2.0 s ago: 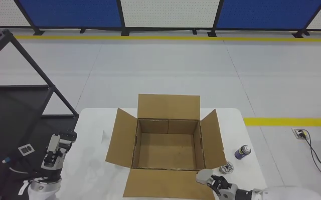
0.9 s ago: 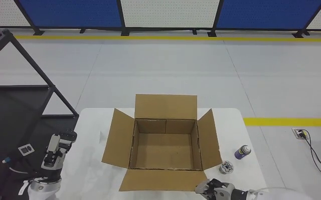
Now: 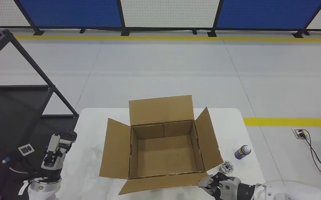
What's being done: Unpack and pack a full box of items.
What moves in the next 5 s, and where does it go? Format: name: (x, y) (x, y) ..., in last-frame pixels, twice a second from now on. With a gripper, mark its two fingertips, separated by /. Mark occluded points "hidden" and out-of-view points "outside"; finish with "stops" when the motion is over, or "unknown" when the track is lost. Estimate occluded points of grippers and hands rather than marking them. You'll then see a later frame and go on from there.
open cardboard box: (164, 149) (165, 151) (165, 151) (164, 152) (161, 153) (160, 154) stops
metal rod with black sleeve: hidden hidden hidden hidden hidden hidden (162, 148) (161, 148) (159, 144) stops
robot's right gripper: (198, 184)/(198, 183) outside/(194, 169) outside/(184, 175) (180, 188)/(179, 188) (177, 189)/(177, 189) (178, 182)/(178, 182) (177, 180)/(177, 180) (177, 188)/(177, 187) (177, 188)/(177, 188) (180, 199)/(180, 172) (194, 197)/(189, 143)

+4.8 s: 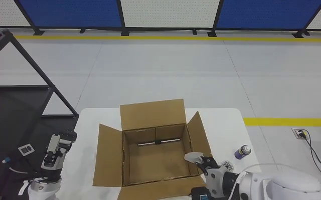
robot's left gripper: (70, 130)/(55, 136) (70, 130)/(55, 136) (70, 131)/(57, 136) (59, 142)/(39, 150) (60, 143)/(39, 151) (65, 151)/(43, 158) (68, 153)/(47, 160) (68, 153)/(46, 159) (66, 153)/(43, 160) stops
robot's right gripper: (190, 198)/(187, 152) (194, 199)/(188, 144) (182, 190)/(178, 135) (151, 164)/(146, 118) (151, 164)/(146, 118) (151, 164)/(151, 128) (155, 164)/(152, 131) (160, 169)/(154, 138) (162, 167)/(156, 138) (161, 168)/(156, 139) (162, 169)/(158, 141)

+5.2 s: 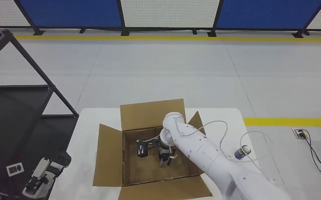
robot's right gripper: (161, 168)/(158, 140) (161, 165)/(160, 138) (159, 164)/(160, 140) (156, 149)/(156, 148) (156, 151)/(156, 142) (157, 151)/(157, 139) (157, 150)/(158, 137) (158, 154)/(159, 137) (157, 154)/(158, 139) (157, 160)/(159, 136) (159, 164)/(160, 137)

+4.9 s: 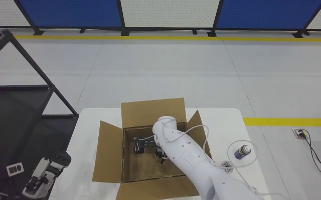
open cardboard box: (157, 151) (157, 151) (157, 151) (157, 151) (157, 151) (157, 150) (154, 145) stops
robot's left gripper: (65, 153)/(43, 160) (65, 153)/(43, 160) (65, 153)/(43, 160) (65, 153)/(43, 160) (65, 153)/(43, 160) (69, 154)/(50, 160) (77, 158)/(68, 158) (86, 160)/(84, 156) (89, 162)/(92, 155) (94, 161)/(99, 155) (104, 156)/(104, 155)
robot's right gripper: (158, 163)/(159, 137) (159, 164)/(159, 137) (157, 165)/(158, 138) (157, 165)/(160, 138) (158, 167)/(161, 140) (152, 159)/(154, 132) (149, 152)/(148, 124) (146, 155)/(141, 125) (147, 155)/(147, 124) stops

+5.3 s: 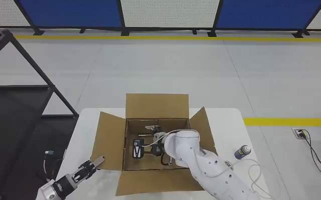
open cardboard box: (157, 144) (158, 146) (158, 146) (157, 147) (157, 147) (158, 147) (158, 149) (158, 150) (156, 152) (153, 156) (151, 155)
metal rod with black sleeve: (159, 135) (159, 136) (159, 136) (158, 137) (158, 137) (159, 137) (159, 138) (160, 139) (160, 140) (160, 144) (160, 144)
robot's left gripper: (104, 157)/(104, 157) (105, 158)/(105, 159) (106, 160)/(106, 160) (105, 159)/(105, 159) (105, 158)/(106, 158) (105, 160)/(105, 161) (108, 159)/(108, 160) (106, 156)/(106, 156) (107, 160)/(107, 160) (100, 157)/(100, 157) (99, 152)/(99, 152)
robot's right gripper: (149, 155)/(150, 124) (150, 155)/(150, 124) (154, 159)/(153, 128) (153, 159)/(152, 128) (153, 158)/(152, 127) (153, 158)/(152, 127) (150, 155)/(150, 123) (153, 155)/(155, 122) (154, 154)/(156, 121) (154, 153)/(156, 120) (153, 149)/(159, 117)

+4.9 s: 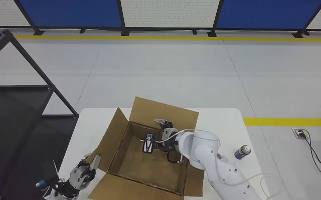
robot's left gripper: (99, 153)/(99, 154) (99, 146)/(99, 147) (96, 145)/(98, 147) (70, 145)/(86, 165) (53, 149)/(66, 174) stops
robot's right gripper: (153, 150)/(158, 117) (154, 147)/(162, 115) (156, 147)/(165, 115) (169, 148)/(189, 112) (171, 149)/(192, 113) (204, 156)/(226, 131) (193, 157)/(214, 135) (187, 149)/(210, 139) (182, 147)/(204, 143) (190, 136)/(197, 136) (194, 131)/(195, 132)

